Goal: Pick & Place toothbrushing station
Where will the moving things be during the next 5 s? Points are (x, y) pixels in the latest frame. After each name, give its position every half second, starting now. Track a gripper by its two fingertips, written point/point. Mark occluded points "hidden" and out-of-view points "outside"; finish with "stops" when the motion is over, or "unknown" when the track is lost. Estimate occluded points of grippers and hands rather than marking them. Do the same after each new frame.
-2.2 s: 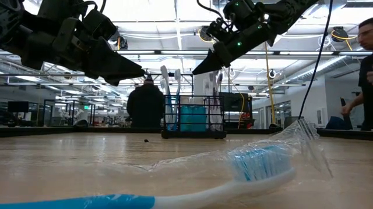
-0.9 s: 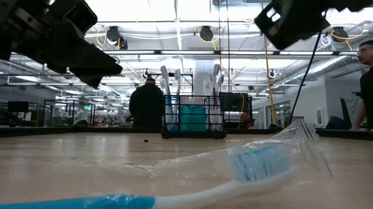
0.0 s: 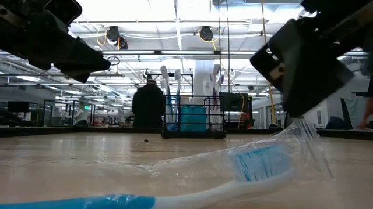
wrapped blue and white toothbrush: (169, 185) (157, 186) (133, 183) (103, 175) (89, 166) (92, 164) (95, 163) (99, 165) (109, 166) (174, 174) (214, 173)
robot's left gripper: (110, 64)/(103, 59) (111, 62)/(104, 55) (111, 61)/(104, 54) (111, 61)/(104, 55) (108, 57)/(101, 47) (132, 83)/(130, 67) (129, 151)/(144, 129) (101, 194)/(120, 186) outside (109, 206)/(109, 206) (129, 137)/(129, 137)
robot's right gripper: (365, 118)/(291, 137) (309, 196)/(263, 185) (275, 181)/(270, 180) (207, 160)/(207, 160) (180, 134)/(180, 134) (200, 49)/(198, 51) (272, 65)/(259, 68) (294, 56)/(275, 59) (288, 52)/(273, 55) (286, 50)/(271, 54) (283, 51)/(269, 54)

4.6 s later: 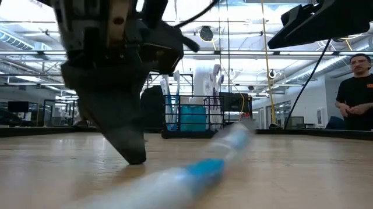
wrapped blue and white toothbrush: (189, 176) (221, 173) (233, 171) (233, 171) (248, 176) (229, 167) (181, 146) (153, 101) (141, 67) (145, 56) (149, 55)
robot's left gripper: (116, 198)/(116, 198) (154, 104)/(154, 104) (192, 139)/(215, 107) (216, 142)/(247, 110) (228, 198)/(269, 188) (223, 203)/(229, 203) (204, 169)/(204, 169) (178, 94)/(178, 94) (152, 43)/(152, 43) (150, 34)/(150, 34) (154, 32)/(154, 32)
robot's right gripper: (284, 51)/(270, 54) (283, 53)/(270, 55) (293, 56)/(277, 58) (296, 59)/(280, 61) (302, 58)/(286, 59) (298, 52)/(285, 52) (313, 13)/(299, 17) (315, 15)/(301, 20) outside/(273, 0) (197, 9)/(196, 17) (163, 20)/(164, 29)

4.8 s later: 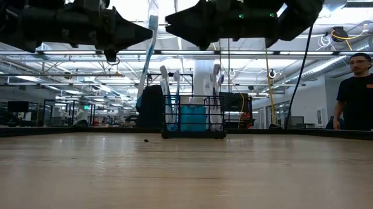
wrapped blue and white toothbrush: (149, 56) (151, 52) (152, 51) (152, 51) (152, 52) (149, 52) (155, 43) (168, 39) (180, 39) (179, 53) (176, 69)
robot's left gripper: (154, 34)/(154, 34) (155, 30)/(155, 30) (157, 29)/(157, 29) (157, 28)/(157, 28) (157, 29)/(157, 29) (157, 28)/(157, 28) (157, 39)/(158, 37) (135, 55)/(134, 53) (126, 56)/(125, 54) stops
robot's right gripper: (167, 25)/(168, 33) (161, 17)/(163, 27) (160, 16)/(161, 26) (141, 26)/(143, 34) (141, 21)/(143, 26) (141, 19)/(141, 20) (151, 7)/(151, 9) (159, 11)/(159, 12) (174, 12)/(174, 13) (167, 38)/(168, 38) (166, 49)/(166, 50)

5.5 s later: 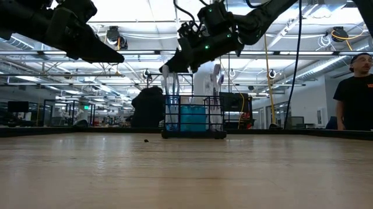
robot's left gripper: (125, 60)/(124, 58) (125, 61)/(124, 60) (125, 61)/(124, 60) (125, 62)/(124, 61) (125, 62)/(124, 61) (120, 33)/(119, 31) outside outside outside outside (48, 4)/outside
robot's right gripper: (161, 72)/(161, 72) (160, 77)/(161, 77) (160, 77)/(161, 77) (158, 71)/(160, 73) (155, 51)/(160, 54) outside outside outside outside outside (341, 27)/(340, 28)

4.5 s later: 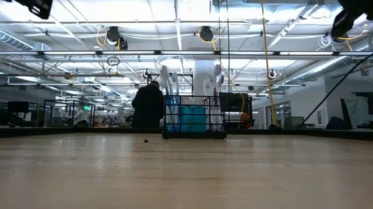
robot's left gripper: outside (48, 4)/outside outside (16, 5)/outside (73, 45)/(65, 42) (85, 51)/(79, 48) (86, 60)/(81, 58) (85, 68)/(79, 65) (91, 72)/(86, 70) (95, 74)/(92, 73) (95, 71)/(91, 70)
robot's right gripper: outside (341, 27)/(340, 28) (363, 22)/(362, 23) outside outside (350, 40)/(349, 40) (293, 48)/(293, 48) (304, 57)/(304, 58) (318, 50)/(318, 50) (308, 62)/(308, 62) (292, 70)/(292, 70)

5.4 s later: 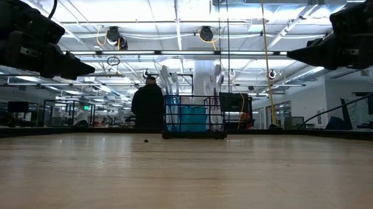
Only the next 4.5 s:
robot's right gripper: (290, 77)/(290, 77) (290, 90)/(290, 90) (301, 44)/(301, 44) (303, 47)/(302, 47) stops

